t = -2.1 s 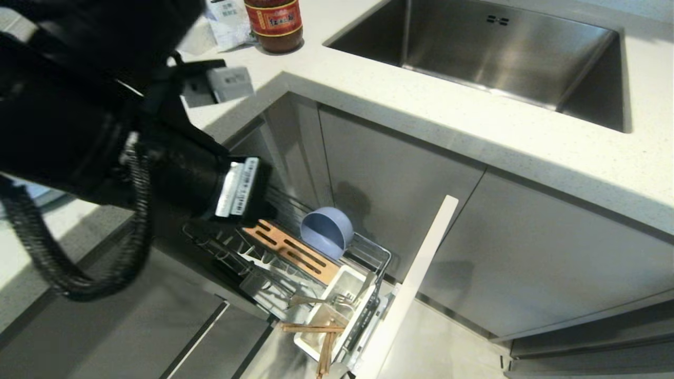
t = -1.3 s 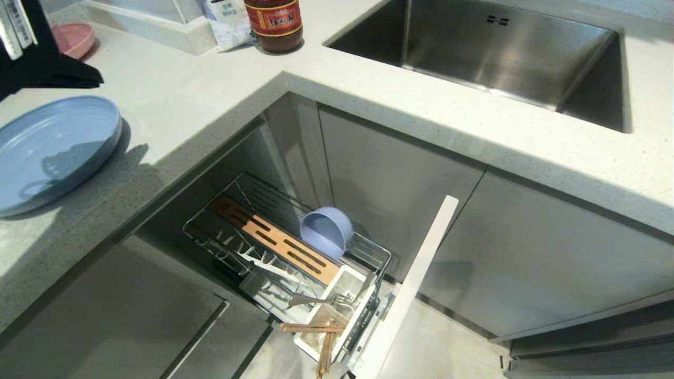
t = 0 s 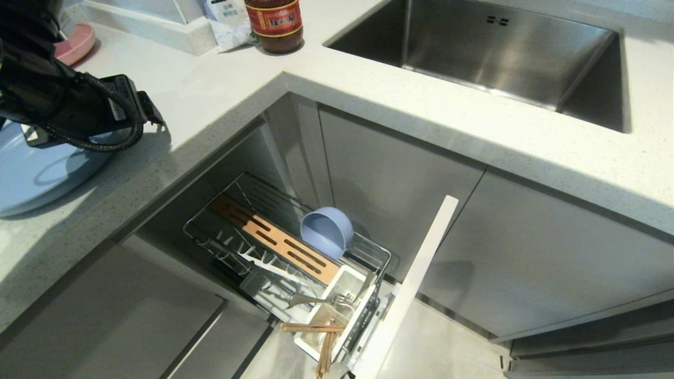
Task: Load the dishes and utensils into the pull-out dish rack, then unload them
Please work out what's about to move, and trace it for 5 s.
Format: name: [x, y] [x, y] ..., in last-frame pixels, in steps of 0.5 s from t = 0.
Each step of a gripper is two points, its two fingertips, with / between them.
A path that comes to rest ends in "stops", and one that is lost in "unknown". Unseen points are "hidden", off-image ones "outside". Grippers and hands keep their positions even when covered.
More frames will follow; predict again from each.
blue plate: [45, 156] [45, 156] [45, 156] [44, 152] [36, 144] [44, 142] [55, 130] [116, 120] [186, 168] [258, 231] [269, 242]
robot's left gripper: [86, 132]/[161, 118] [89, 135]/[165, 121] [101, 133]/[147, 126] [117, 128]/[128, 126] [103, 98]/[109, 96] [70, 62]/[73, 61] [56, 12]/[58, 10] outside [245, 59]/[247, 57] [281, 155]/[283, 153] [264, 170]/[265, 169]

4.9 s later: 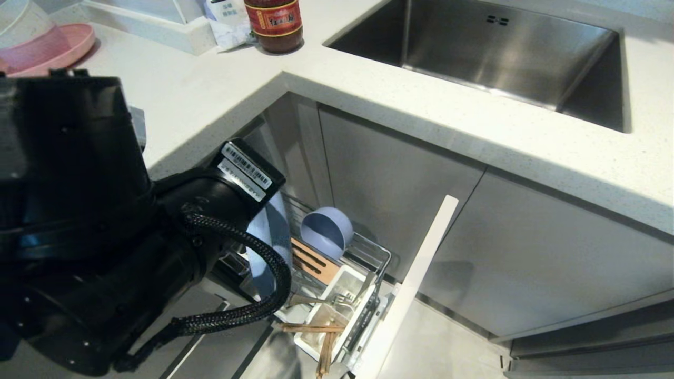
blue plate: [269, 241] [271, 246] [269, 256] [284, 248] [281, 253] [275, 260] [272, 263] [273, 248] [274, 242] [275, 248] [276, 253]
robot's left gripper: [264, 165]/[266, 163] [261, 181]/[263, 179] [259, 194]/[260, 193] [271, 189]/[272, 188] [266, 195]/[266, 194] [266, 198]/[266, 197] [267, 203]/[268, 202] [262, 185]/[263, 184] [254, 179]/[255, 178] [254, 189]/[254, 187] [257, 202]/[257, 200]

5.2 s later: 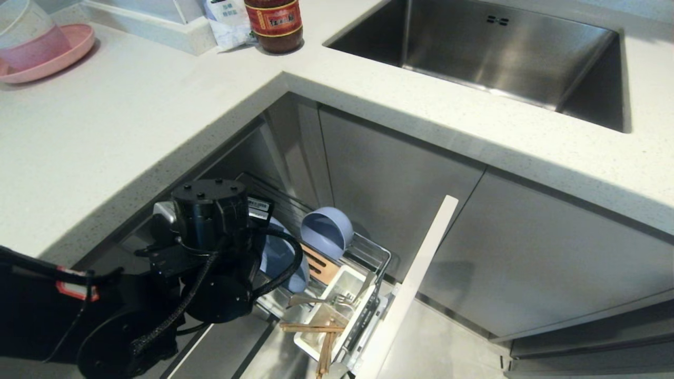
blue plate: [277, 255] [278, 257] [276, 262] [274, 266] stops
robot's left gripper: [256, 204]/[256, 203] [255, 208]/[255, 206] [256, 213]/[258, 209] [251, 226]/[264, 193] [246, 230]/[264, 185] [238, 232]/[261, 180] [231, 236]/[260, 181] [221, 202]/[236, 175] [110, 112]/[111, 111] outside outside

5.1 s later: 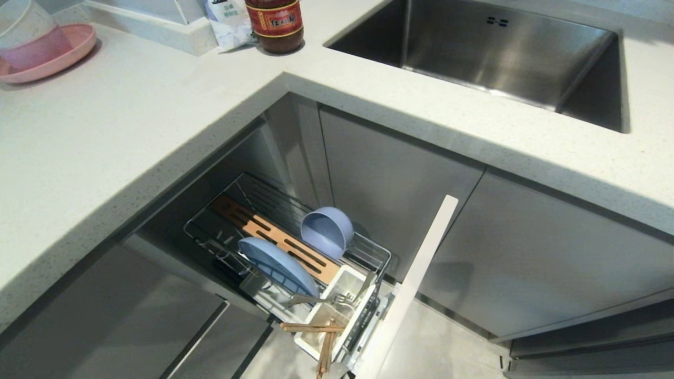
robot's left gripper: outside outside outside outside outside outside outside outside [181, 115]/[182, 114] [272, 208]/[273, 208] [271, 264]/[299, 248]

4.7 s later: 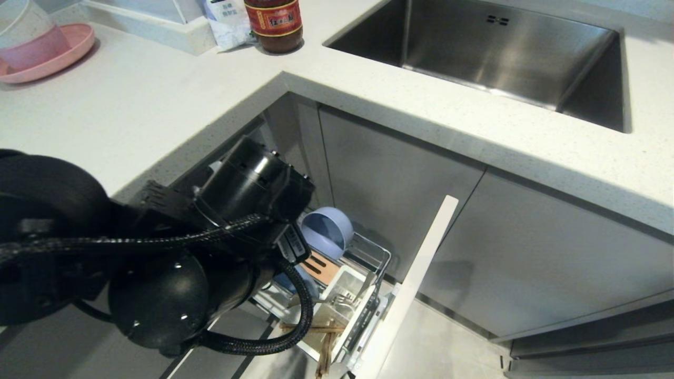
blue plate: [278, 268] [278, 268] [278, 268] [278, 268] [278, 268] [278, 268] [275, 266] [269, 262] [258, 255] [243, 236] [213, 200]
robot's left gripper: [279, 244]/[283, 241] [262, 269]/[302, 246] [253, 276]/[301, 244] [260, 279]/[307, 245] [261, 279]/[306, 247] [281, 265]/[289, 259] [280, 264]/[288, 258] [278, 254]/[286, 248] [273, 240]/[281, 234] [273, 215]/[277, 212] [223, 175]/[228, 172]

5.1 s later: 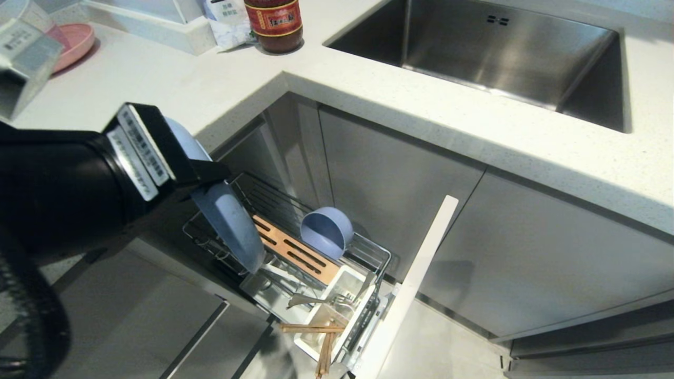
blue plate: [207, 195] [160, 164] [105, 123] [33, 97] hidden hidden hidden hidden [0, 151] [3, 157] [8, 165]
robot's left gripper: [212, 167]/[217, 163] [144, 122]/[147, 116] [64, 61]/[65, 54] outside outside outside outside outside outside/[3, 171] [32, 171]/[39, 174] [20, 160]/[69, 178]

